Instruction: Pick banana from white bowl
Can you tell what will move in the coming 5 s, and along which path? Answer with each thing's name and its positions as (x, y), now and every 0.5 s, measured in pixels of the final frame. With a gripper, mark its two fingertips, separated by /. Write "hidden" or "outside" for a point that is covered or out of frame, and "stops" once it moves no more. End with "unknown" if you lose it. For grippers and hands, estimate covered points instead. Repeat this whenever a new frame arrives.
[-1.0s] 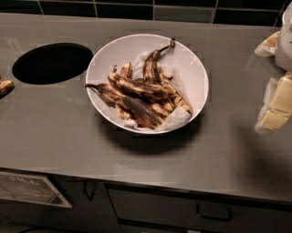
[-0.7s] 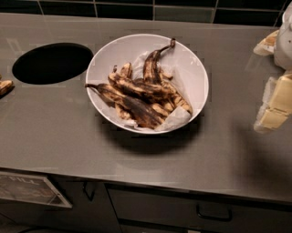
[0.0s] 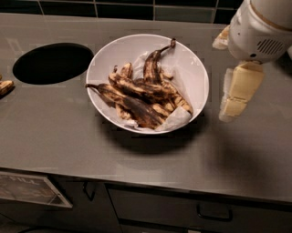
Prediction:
robot gripper: (215, 46)/(224, 119) (199, 51)/(210, 114) (183, 56)/(196, 110) (176, 63)/(189, 107) (170, 69)/(181, 106) (163, 69)/(175, 108) (159, 75)/(169, 108) (159, 77)/(169, 108) (159, 79)/(168, 109) (158, 82)/(166, 108) (157, 85)/(165, 107)

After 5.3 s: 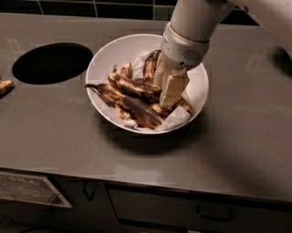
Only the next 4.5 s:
overripe brown-spotted banana: (141, 87) (140, 87) (140, 88) (139, 88) (139, 88) (138, 86) (138, 82) (139, 78) (142, 75) (143, 72)
robot gripper: (156, 86)/(164, 107) (156, 88)/(161, 102) (155, 89)/(160, 101) (155, 89)/(159, 102) (155, 89)/(159, 102) (154, 84)/(158, 98) (152, 77)/(157, 91) (150, 68)/(156, 84) (149, 60)/(154, 76) (146, 56)/(152, 74)

